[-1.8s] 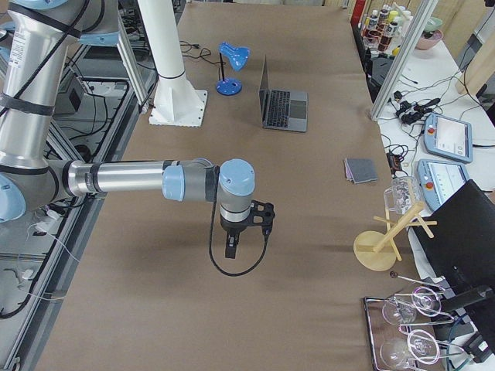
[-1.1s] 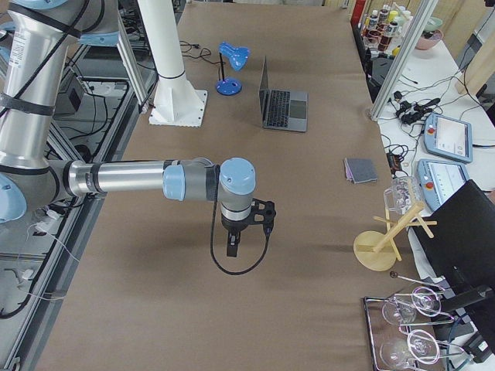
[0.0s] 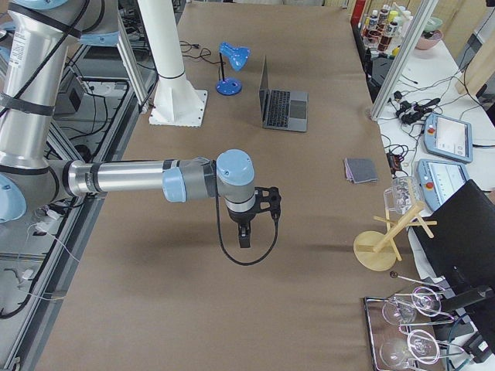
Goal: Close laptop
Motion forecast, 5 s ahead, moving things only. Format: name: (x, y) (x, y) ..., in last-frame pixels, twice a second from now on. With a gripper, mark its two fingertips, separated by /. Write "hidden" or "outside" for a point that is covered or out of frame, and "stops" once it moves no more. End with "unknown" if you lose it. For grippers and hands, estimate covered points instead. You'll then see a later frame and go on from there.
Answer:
robot's left gripper: outside outside outside (283, 20)/(276, 20) (268, 47)/(261, 45) (257, 63)/(252, 61) (254, 63)/(254, 63) (254, 63)/(254, 63) (255, 62)/(255, 62) (259, 60)/(259, 60) (270, 58)/(270, 58)
robot's right gripper: (246, 217)/(247, 243) (256, 189)/(263, 213) (257, 165)/(264, 189) (255, 140)/(258, 161) (241, 117)/(242, 133) (232, 106)/(233, 117) (238, 98)/(238, 98) (242, 93)/(242, 93) (251, 93)/(251, 93) (256, 92)/(256, 92) (262, 94)/(262, 94)

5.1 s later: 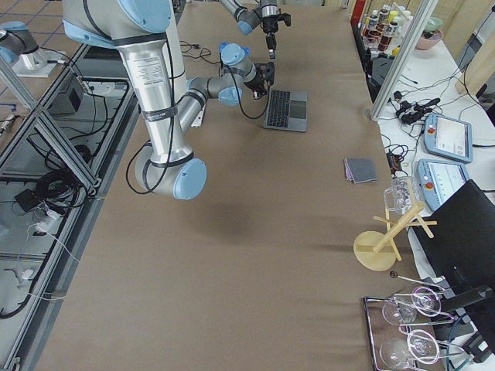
robot's left gripper: (272, 58)/(272, 58) (277, 62)/(277, 62) (287, 68)/(287, 68) (299, 76)/(299, 76) (304, 81)/(304, 81) (302, 85)/(302, 85) (302, 80)/(302, 80) (300, 52)/(298, 54) (300, 17)/(295, 23) outside/(283, 3) outside
robot's right gripper: (264, 94)/(264, 94) (278, 97)/(278, 97) (291, 105)/(291, 105) (298, 110)/(298, 110) (301, 117)/(301, 117) (301, 125)/(301, 125) (302, 119)/(302, 119) (297, 118)/(296, 126) (283, 151)/(285, 168) (258, 197)/(260, 217) (248, 217)/(247, 239)

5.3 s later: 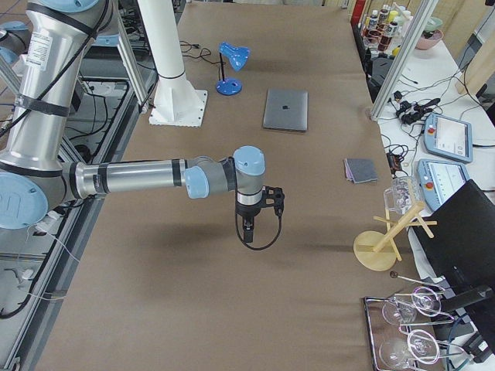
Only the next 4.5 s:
robot's right gripper: (248, 217)/(248, 240) (245, 224)/(246, 248) (241, 230)/(241, 254) stops

